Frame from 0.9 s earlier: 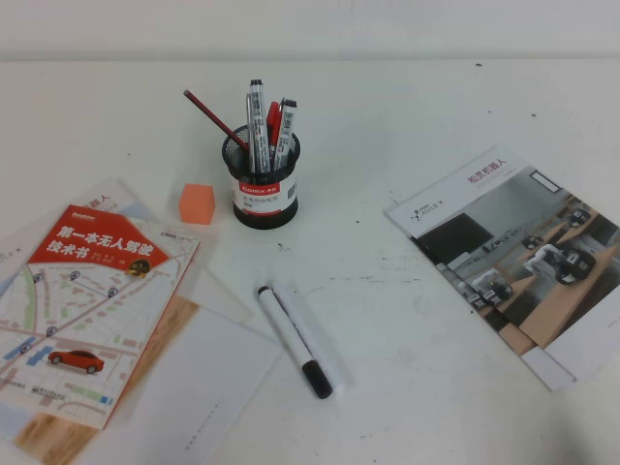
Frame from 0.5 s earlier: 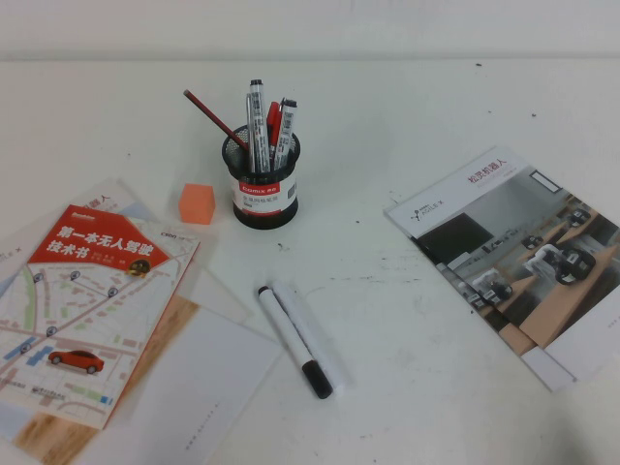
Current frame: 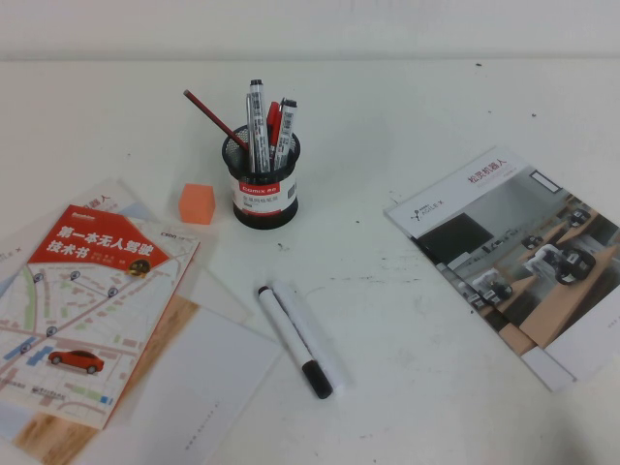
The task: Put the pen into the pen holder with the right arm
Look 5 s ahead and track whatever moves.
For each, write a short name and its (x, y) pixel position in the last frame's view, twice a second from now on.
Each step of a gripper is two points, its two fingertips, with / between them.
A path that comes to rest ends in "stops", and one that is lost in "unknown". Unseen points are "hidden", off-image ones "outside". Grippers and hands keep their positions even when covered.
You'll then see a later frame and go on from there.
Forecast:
white translucent pen: (311, 335) (311, 335) (311, 335) (311, 335) (311, 335) (311, 335) (311, 335) (305, 324) (290, 295) (275, 267) (260, 222)
black robot gripper: outside outside outside outside (554, 318)/(573, 320) (455, 321)/(483, 327) (337, 319)/(370, 328) (278, 306)/(309, 316) (260, 285)/(289, 293) (241, 264)/(269, 270) (230, 222)/(254, 224)

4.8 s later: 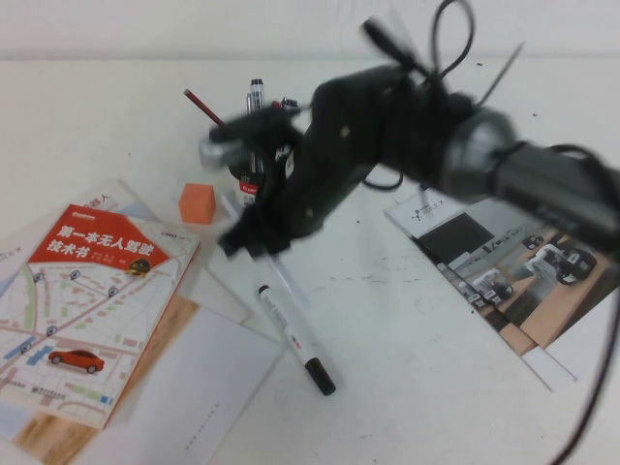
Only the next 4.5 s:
white translucent pen: (265, 250) (251, 180) (237, 109) (248, 144) stops
black robot gripper: (231, 252)/(257, 256) (229, 178)/(250, 176) (227, 105)/(244, 96) (252, 85)/(266, 78) (441, 183)/(451, 171) outside outside outside outside outside

